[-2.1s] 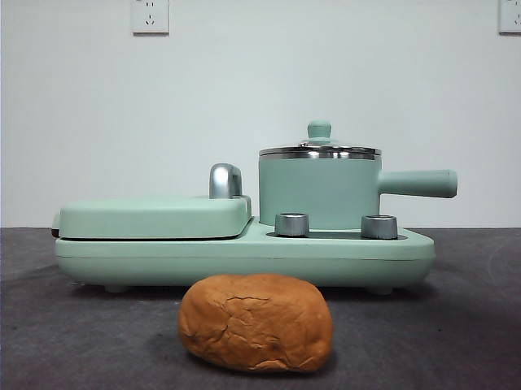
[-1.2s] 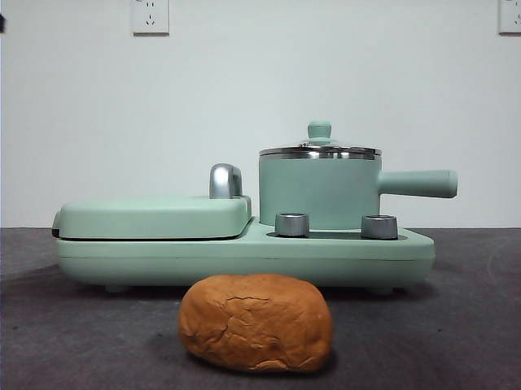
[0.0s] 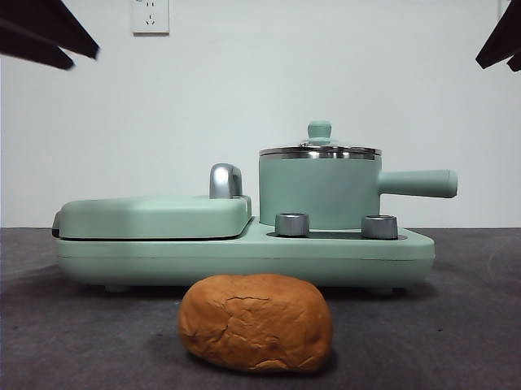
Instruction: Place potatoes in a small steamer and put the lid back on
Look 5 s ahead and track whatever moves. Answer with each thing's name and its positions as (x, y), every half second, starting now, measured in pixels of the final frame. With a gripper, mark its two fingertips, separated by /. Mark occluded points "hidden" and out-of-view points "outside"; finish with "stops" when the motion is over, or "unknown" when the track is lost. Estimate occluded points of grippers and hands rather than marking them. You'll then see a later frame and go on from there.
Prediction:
glass lid with green knob: (320, 145) (320, 145) (320, 145) (320, 145) (320, 145) (320, 145) (320, 145) (300, 114) (255, 72) (183, 54) (103, 57)
left gripper: (72, 66)/(98, 54) (167, 79)/(198, 65) (244, 103)/(276, 93) (291, 118)/(322, 111) (312, 133)/(345, 130) (318, 137)/(342, 136) (328, 135)/(339, 133) (309, 101)/(321, 99) (264, 52)/(276, 49) (191, 28)/(206, 24) (114, 28)/(133, 24)
right gripper: (479, 64)/(510, 67) (479, 63)/(511, 68) (476, 59)/(509, 64) (475, 56)/(507, 61) (473, 53)/(505, 57) (472, 52)/(505, 56) (473, 53)/(507, 57) (475, 54)/(509, 58) (465, 53)/(498, 58) (416, 78)/(444, 84) (333, 144)/(357, 149)

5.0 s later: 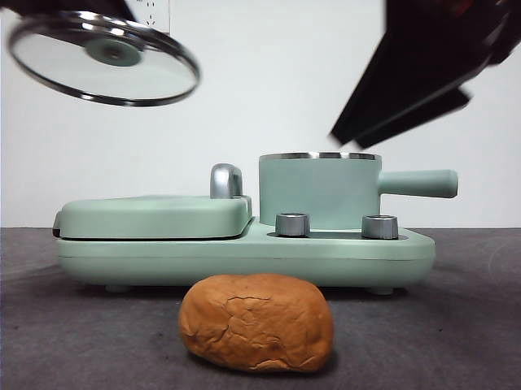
brown potato: (256, 323) (256, 323) (255, 313) (271, 221) (320, 75) (322, 109) (312, 154) hidden hidden hidden hidden
glass lid with green knob: (105, 58) (58, 37) (51, 40) (49, 42) (49, 43) (49, 43) (49, 43) (49, 43) (49, 43) (55, 43) (76, 44)
left gripper: (116, 29)/(135, 25) (63, 7)/(83, 3) (57, 9)/(76, 5) (55, 12)/(75, 7) (55, 12)/(74, 8) (55, 12)/(74, 8) (55, 12)/(74, 8) (55, 12)/(74, 8) (55, 12)/(74, 8) (61, 13)/(81, 9) (87, 15)/(107, 11)
right gripper: (335, 139)/(360, 145) (267, 248)/(291, 237) (249, 317)/(277, 294) (271, 227)/(303, 212) (311, 71)/(351, 74) (314, 109)/(346, 109) (306, 165)/(333, 163) (307, 186)/(333, 183) (307, 155)/(342, 155) (336, 49)/(375, 57) (403, 5)/(438, 16)

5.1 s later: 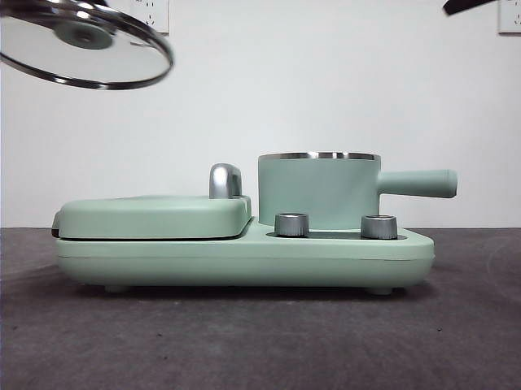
glass lid with green knob: (79, 44) (169, 74) (246, 100) (296, 114) (312, 129) (315, 137) (322, 141) stops
left gripper: (90, 15)/(110, 11) (181, 50)/(198, 46) (255, 81)/(269, 77) (302, 100)/(315, 96) (318, 117)/(330, 113) (322, 126)/(333, 123) (328, 132)/(340, 128) stops
right gripper: (411, 0)/(446, 11) (456, 0)/(489, 9) (463, 0)/(495, 10) stops

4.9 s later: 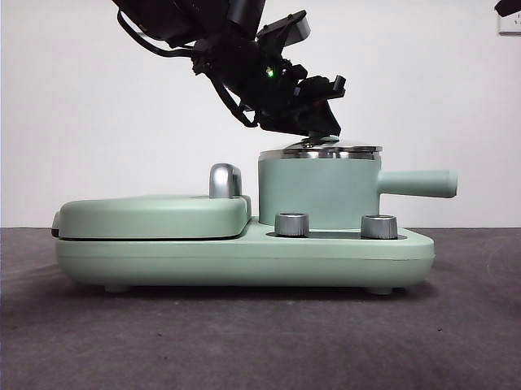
left gripper: (329, 134)/(340, 131) (328, 134)/(340, 131) (305, 133)/(340, 129) (241, 80)/(273, 60) (149, 68)/(181, 43) (66, 78)/(103, 46) (30, 73)/(57, 46) (34, 58)/(39, 51) (28, 46)/(33, 39) outside outside
right gripper: (466, 0)/(498, 12) (466, 0)/(498, 12) (466, 0)/(498, 12) (466, 0)/(498, 12) (437, 22)/(482, 50) (426, 48)/(472, 72) (430, 49)/(462, 67) (436, 46)/(444, 52) (432, 41)/(440, 47) stops

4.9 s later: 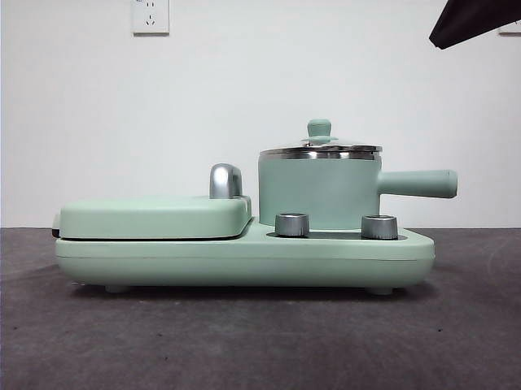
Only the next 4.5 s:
right gripper: (432, 41)/(440, 47) (433, 40)/(440, 47) (451, 26)/(458, 32) outside outside outside outside outside outside outside

